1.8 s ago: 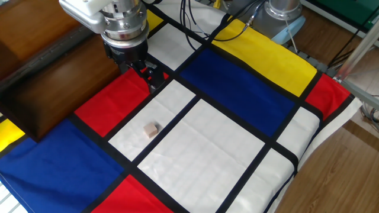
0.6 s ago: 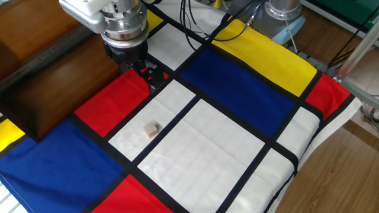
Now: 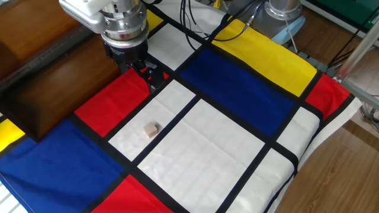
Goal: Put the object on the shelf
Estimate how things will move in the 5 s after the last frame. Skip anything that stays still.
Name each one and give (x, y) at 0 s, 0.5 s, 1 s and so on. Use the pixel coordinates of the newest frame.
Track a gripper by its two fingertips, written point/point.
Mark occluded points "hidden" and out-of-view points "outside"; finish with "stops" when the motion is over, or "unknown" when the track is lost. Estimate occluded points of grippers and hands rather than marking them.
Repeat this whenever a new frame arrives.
gripper: (153, 88)/(127, 70) (158, 77)/(157, 76) (169, 72)/(169, 71) (170, 72)/(169, 72) (164, 81)/(163, 81) (161, 88)/(158, 84) (162, 93)/(154, 85) (162, 102)/(153, 94) (159, 113)/(150, 105) (158, 119)/(151, 112) (159, 120)/(152, 113)

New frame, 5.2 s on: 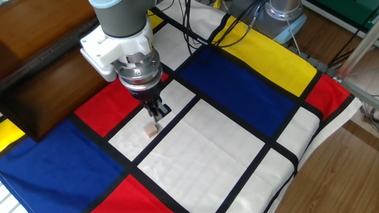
gripper: (159, 119)/(153, 113) (163, 118)/(157, 112) (162, 115)/(157, 111) (161, 114)/(157, 109) (162, 115)/(156, 110) (161, 116)/(156, 111) (156, 114)/(149, 107) (154, 118)/(144, 110) (152, 129)/(143, 121) (151, 134)/(144, 127) (153, 134)/(147, 128)

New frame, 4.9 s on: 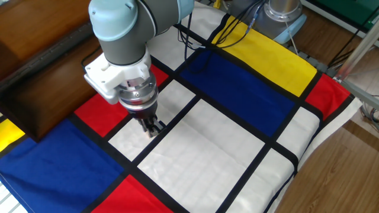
gripper: (153, 135)/(147, 128) (157, 135)/(149, 128) (154, 135)/(146, 128) (149, 139)/(140, 131) (149, 135)/(139, 127) (150, 130)/(139, 122) (149, 131)/(139, 122) (150, 132)/(139, 124) (149, 130)/(138, 122) (152, 129)/(137, 119) (152, 129)/(137, 119)

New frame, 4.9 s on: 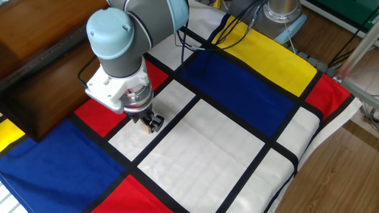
small wooden cube: (146, 125) (146, 126) (145, 127) (145, 127) (147, 122) (147, 119) (144, 121) (138, 124) (131, 127) (135, 123) (135, 123)
gripper: (152, 129)/(137, 119) (150, 129)/(140, 123) (145, 128)/(144, 128) (143, 129)/(143, 129) (148, 125)/(147, 124) (149, 118)/(149, 118) (145, 122)/(145, 122) (138, 126)/(138, 126) (131, 128)/(130, 127) (138, 121)/(138, 121) (135, 122)/(135, 122)

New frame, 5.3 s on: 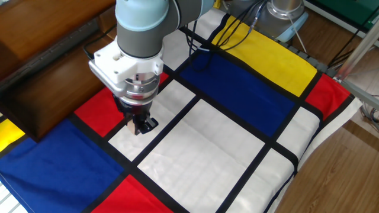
small wooden cube: (133, 126) (136, 128) (135, 121) (114, 83) (106, 65) (103, 62) (100, 64) (96, 63) (89, 44) (78, 20) (68, 12)
gripper: (134, 127)/(133, 126) (137, 130)/(136, 129) (136, 123)/(136, 123) (120, 91)/(120, 90) (108, 66)/(108, 65) (106, 62)/(105, 61) (100, 67)/(100, 67) (98, 65)/(98, 64) (93, 45)/(92, 45) (80, 17)/(79, 17) (66, 3)/(65, 3)

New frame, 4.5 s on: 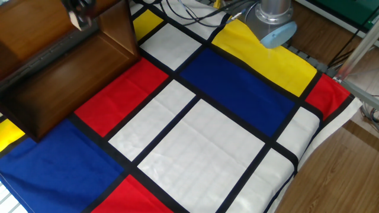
small wooden cube: (78, 20) (68, 12) (61, 6) (62, 11) (66, 8) (70, 5) (71, 5) stops
gripper: (81, 19)/(81, 19) (66, 4)/(66, 3) (62, 6)/(61, 5) (62, 11)/(61, 11) (71, 9)/(64, 5) (77, 8)/(65, 2) (80, 7)/(64, 0) (83, 6)/outside (84, 5)/outside (84, 3)/outside outside

